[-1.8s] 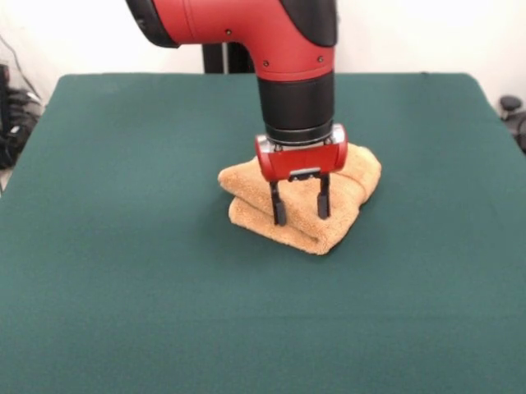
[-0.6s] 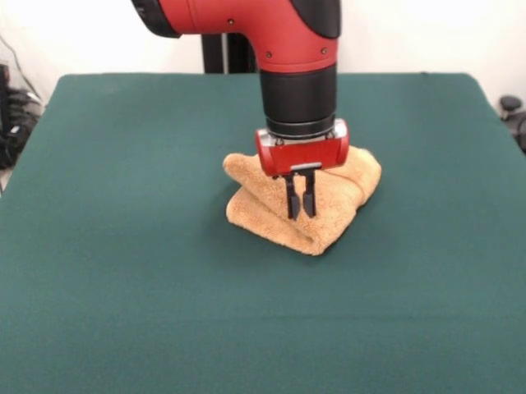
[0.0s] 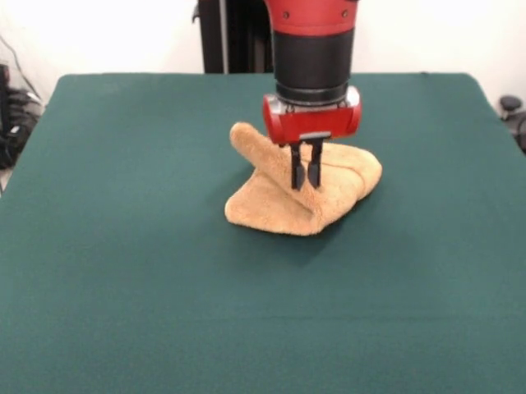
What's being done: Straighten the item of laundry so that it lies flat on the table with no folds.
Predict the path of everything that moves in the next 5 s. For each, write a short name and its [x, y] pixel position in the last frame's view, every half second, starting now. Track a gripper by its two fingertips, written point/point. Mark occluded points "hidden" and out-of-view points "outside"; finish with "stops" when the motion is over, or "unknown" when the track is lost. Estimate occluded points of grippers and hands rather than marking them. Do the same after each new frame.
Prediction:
orange towel: [300, 182] [302, 160] [316, 139] [328, 127] [345, 112] [371, 101] [404, 87] [394, 76] [316, 107] [271, 106] [240, 100]
gripper: [308, 197]/[308, 197] [309, 150]/[309, 150] [321, 115]/[321, 115] [343, 102]/[343, 102] [374, 79]/[374, 79] [401, 61]/[401, 61] [439, 21]/[439, 21] outside [367, 8]/[367, 8] [278, 25]/[278, 25] [254, 23]/[254, 23]

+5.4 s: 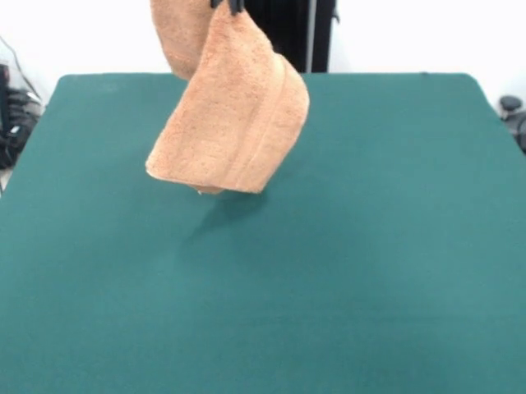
orange towel: [225, 89] [178, 89] [122, 94] [125, 111] [146, 139] [171, 164] [187, 186] [196, 199] [200, 200] [215, 186] [247, 166]
gripper: [231, 13]/[231, 13] [181, 7]/[181, 7] [120, 7]/[120, 7] [114, 17]/[114, 17] [140, 56]/[140, 56] [176, 86]/[176, 86] [202, 117]/[202, 117] [220, 132]/[220, 132] [236, 144]/[236, 144] [265, 141]/[265, 141] [298, 110]/[298, 110]

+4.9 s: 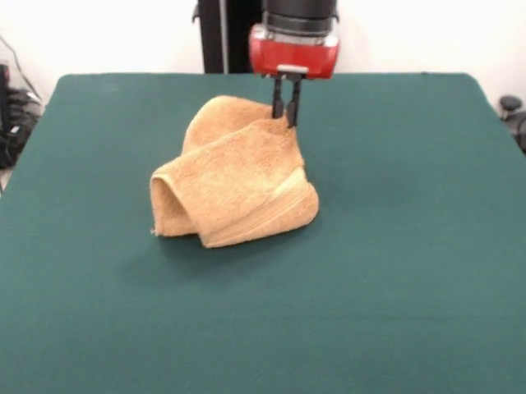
orange towel: [235, 176] [293, 128] [279, 111] [267, 101] [263, 95] [256, 86] [241, 85] [189, 93] [142, 121] [138, 151] [140, 185]
gripper: [290, 119]/[290, 119] [312, 66]/[312, 66] [292, 37]/[292, 37] [273, 27]/[273, 27] [275, 16]/[275, 16] [272, 3]/[272, 3] outside outside outside [157, 30]/[157, 30] [161, 75]/[161, 75]

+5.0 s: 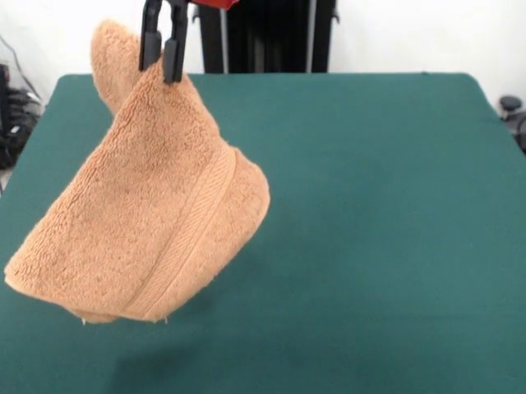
orange towel: [140, 185] [141, 194] [174, 182] [190, 170] [215, 200] [239, 250] [243, 270] stops
gripper: [161, 75]/[161, 75] [156, 92]/[156, 92] [186, 93]/[186, 93] [206, 81]/[206, 81] [221, 102]/[221, 102] [270, 112]/[228, 103] [266, 111]/[225, 101] [268, 111]/[226, 101] [342, 106]/[297, 98] [365, 141]/[322, 134] [359, 172]/[320, 165]

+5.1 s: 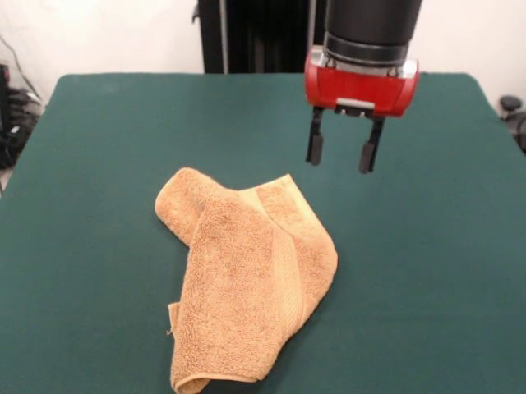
gripper: [359, 172]/[320, 165] [355, 182]/[318, 175] [357, 185]/[319, 178] [356, 197]/[318, 190] [345, 225]/[309, 218] [311, 245]/[278, 236] [286, 254]/[254, 246] [291, 260]/[259, 253] [308, 260]/[275, 254] [365, 260]/[329, 258] [402, 259]/[364, 259]

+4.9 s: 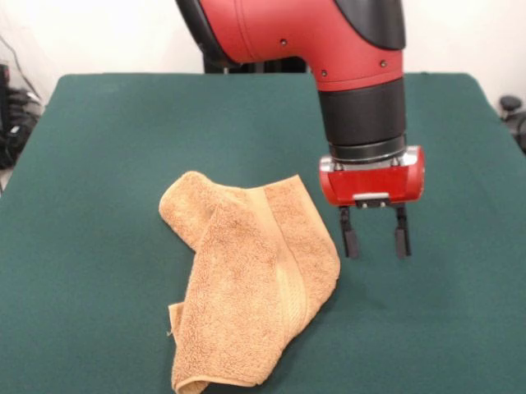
gripper: [399, 259]/[360, 259] [427, 258]/[389, 259] [450, 269]/[413, 269] [450, 275]/[413, 275] [442, 269]/[405, 270] [388, 258]/[351, 257] [345, 246]/[307, 244] [348, 248]/[311, 246] [355, 250]/[319, 247] [358, 250]/[323, 248] [342, 248]/[308, 245]

